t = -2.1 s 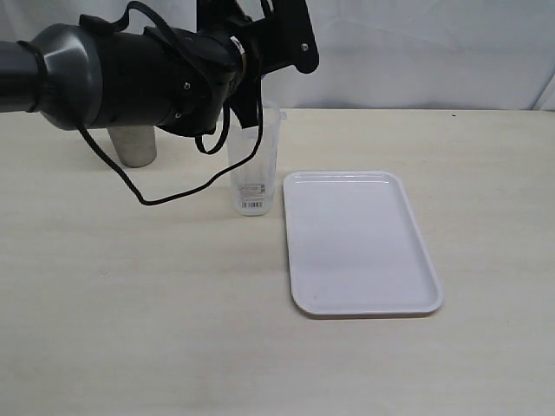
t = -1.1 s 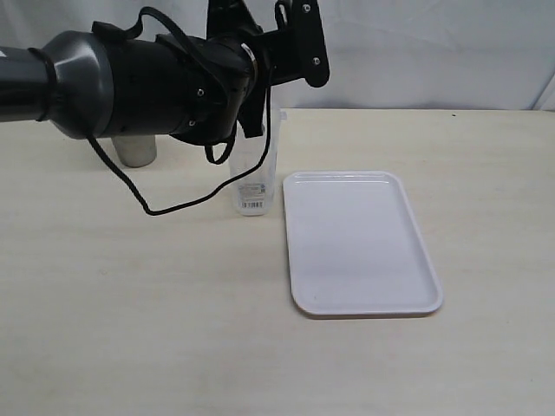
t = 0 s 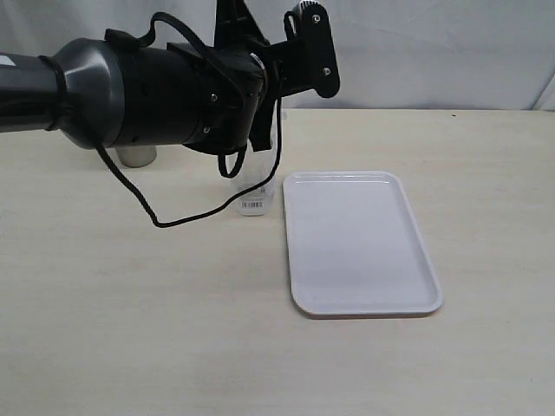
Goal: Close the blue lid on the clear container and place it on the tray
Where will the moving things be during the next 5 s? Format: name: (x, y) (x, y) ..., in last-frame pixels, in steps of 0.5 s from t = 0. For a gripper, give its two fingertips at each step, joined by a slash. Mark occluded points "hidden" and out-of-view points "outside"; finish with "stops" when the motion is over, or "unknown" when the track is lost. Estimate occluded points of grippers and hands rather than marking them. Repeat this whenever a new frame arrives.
robot's left gripper: (260, 65)/(261, 68) (258, 79)/(259, 82) (266, 91)/(266, 95) (267, 111)/(268, 114) (274, 124)/(274, 127) (271, 131)/(272, 134) (276, 134)/(277, 137) (270, 135)/(271, 138) (275, 133)/(276, 140) (266, 127)/(272, 152) (261, 118)/(276, 165)

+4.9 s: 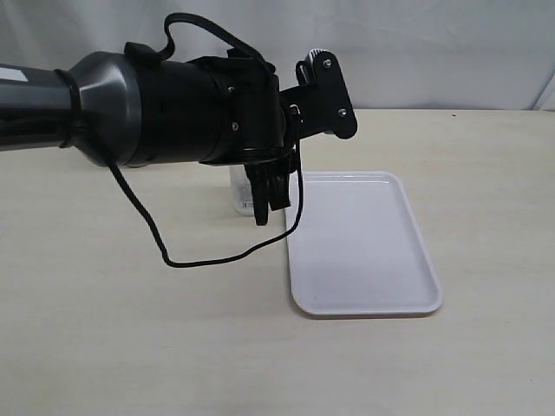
robot's left gripper: (262, 118)/(275, 163) (261, 112)/(281, 160) (258, 98)/(259, 99) (225, 106)/(225, 106) (170, 16)/(170, 16) (187, 124)/(187, 124) (206, 151)/(206, 151) (219, 158)/(219, 158) (221, 154)/(221, 154) (220, 161)/(220, 161) (218, 160)/(218, 160)
robot's right gripper: outside outside outside outside outside outside outside outside outside (379, 85)/(382, 86) (311, 117)/(314, 117)

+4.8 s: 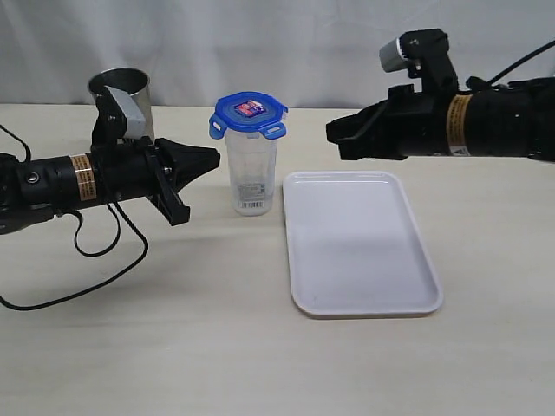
robot's left gripper: (218, 159)/(218, 159) (216, 156)/(216, 156) (215, 152)/(215, 152) (200, 146)/(200, 146) (161, 88)/(161, 88) (194, 61)/(194, 61) (218, 86)/(218, 86) (217, 90)/(217, 90) (221, 91)/(221, 91) (191, 94)/(191, 94) (201, 108)/(201, 108)
robot's right gripper: (328, 130)/(331, 129) (286, 123)/(289, 123) (282, 131)/(284, 130) (331, 104)/(334, 103) (318, 114)/(321, 113) (307, 140)/(310, 140) (304, 146)/(306, 145) (303, 154)/(305, 153) (300, 152)/(302, 151) (298, 132)/(300, 131) (295, 129)/(297, 128)

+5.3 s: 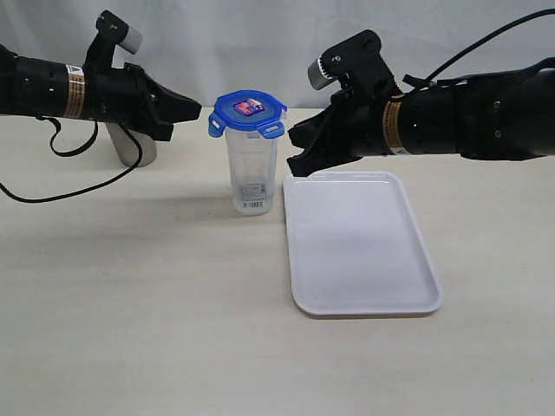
robot's right gripper: (292, 134)/(294, 132) (278, 132)/(281, 131) (285, 128)/(288, 126) (283, 128)/(286, 127) (279, 132)/(282, 131) (271, 133)/(273, 132) (266, 136)/(268, 134) (272, 137)/(274, 135) (272, 137)/(275, 136) (267, 135)/(270, 133) (298, 121)/(301, 120)

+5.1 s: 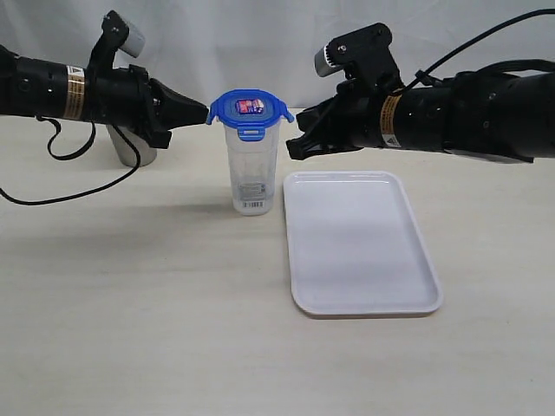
robot's left gripper: (208, 114)/(208, 114) (207, 102)/(207, 102) (216, 106)/(216, 106) (193, 103)/(193, 103) (175, 135)/(175, 135) (179, 160)/(197, 190) (206, 155)/(238, 200) (228, 152)/(259, 194) (247, 143)/(277, 186) (257, 143)/(285, 187) (261, 143)/(288, 184)
robot's right gripper: (299, 121)/(301, 120) (321, 114)/(323, 113) (320, 112)/(323, 111) (328, 111)/(330, 110) (333, 101)/(336, 100) stops

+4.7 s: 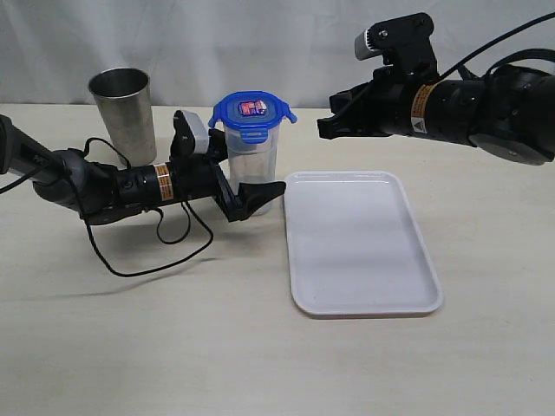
blue lid: (252, 114) (252, 114) (252, 114) (240, 122) (229, 129) (217, 137) (210, 162) (208, 170) stops
clear plastic container: (252, 161) (252, 161) (252, 161) (241, 169) (230, 176) (219, 184) (211, 208) (208, 215) stops
robot's left gripper: (258, 144)/(286, 186) (262, 143)/(288, 184) (261, 141)/(288, 181) (268, 151)/(286, 182) (266, 156)/(279, 191) (234, 164)/(248, 197) (220, 199)/(235, 239) (220, 193)/(238, 231) stops
robot's right gripper: (331, 104)/(334, 103) (331, 104)/(334, 103) (331, 104)/(334, 103) (331, 104)/(334, 103) (332, 105)/(335, 104) (310, 92)/(329, 87) (250, 132)/(269, 127) (312, 90)/(341, 85) (253, 104)/(288, 107) (230, 155)/(264, 160) (225, 168)/(253, 172)

